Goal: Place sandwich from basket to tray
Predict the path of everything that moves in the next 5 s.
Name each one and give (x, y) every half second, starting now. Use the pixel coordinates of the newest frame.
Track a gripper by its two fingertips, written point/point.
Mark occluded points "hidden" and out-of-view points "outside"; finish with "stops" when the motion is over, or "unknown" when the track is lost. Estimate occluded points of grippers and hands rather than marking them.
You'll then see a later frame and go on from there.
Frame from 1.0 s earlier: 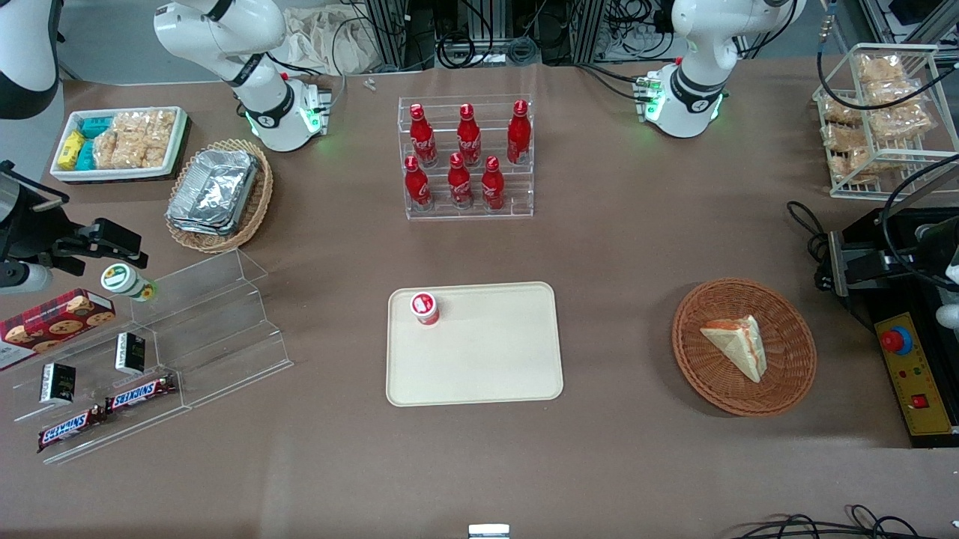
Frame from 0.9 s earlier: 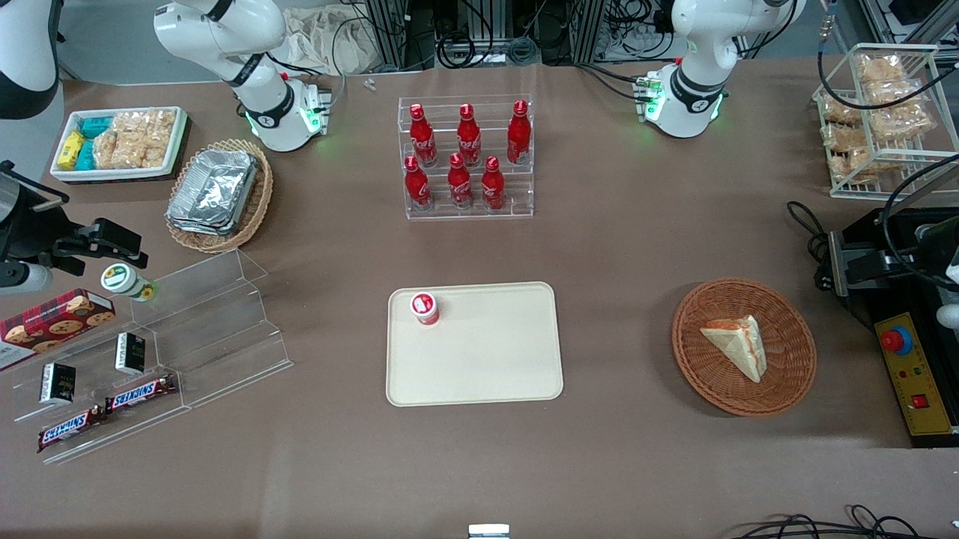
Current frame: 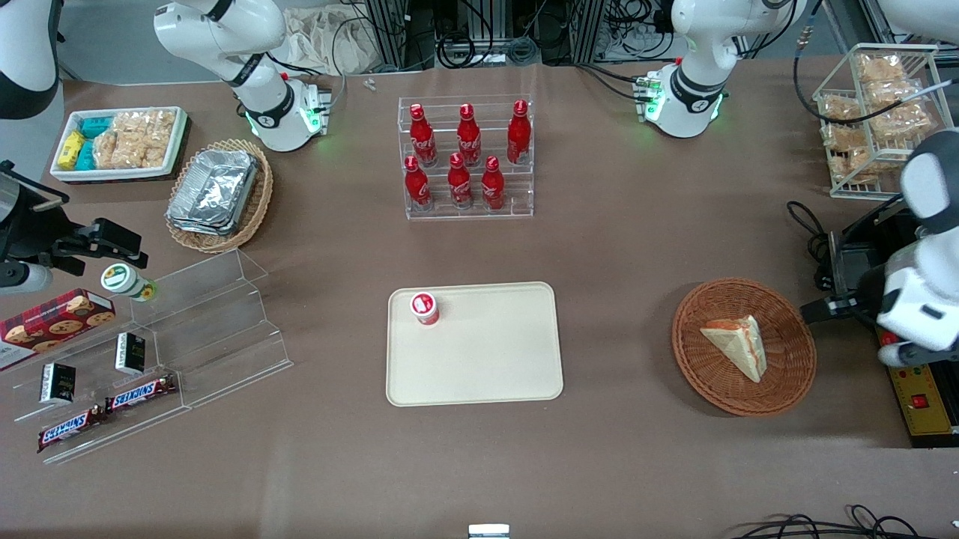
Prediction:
wrapped triangular sandwich: (737, 344) (737, 344) (737, 344) (737, 344) (736, 344) (739, 337) (746, 311) (692, 292) (612, 287) hidden (530, 329)
gripper: (804, 323)/(856, 311) (744, 340)/(785, 317) (738, 354)/(770, 325) (738, 356)/(765, 326) (734, 357)/(754, 332) (742, 339)/(749, 331) (750, 308)/(756, 303) (694, 291)/(702, 287) (615, 280)/(623, 278) (552, 294)/(560, 293) (534, 320)/(541, 319)

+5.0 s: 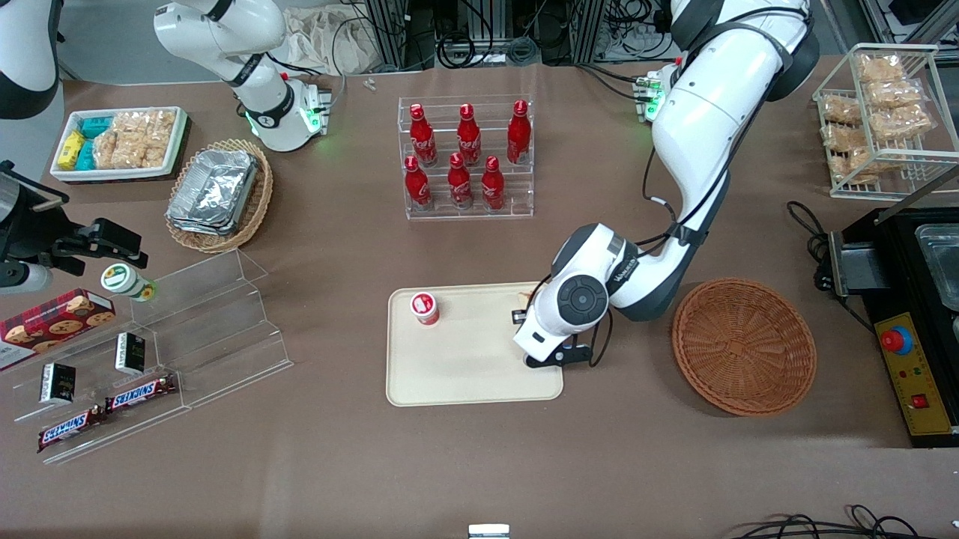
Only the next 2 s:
gripper: (534, 320)/(541, 319) (526, 330)/(557, 324) (555, 318)/(598, 308) (625, 305)/(676, 299) (743, 279)/(803, 272)

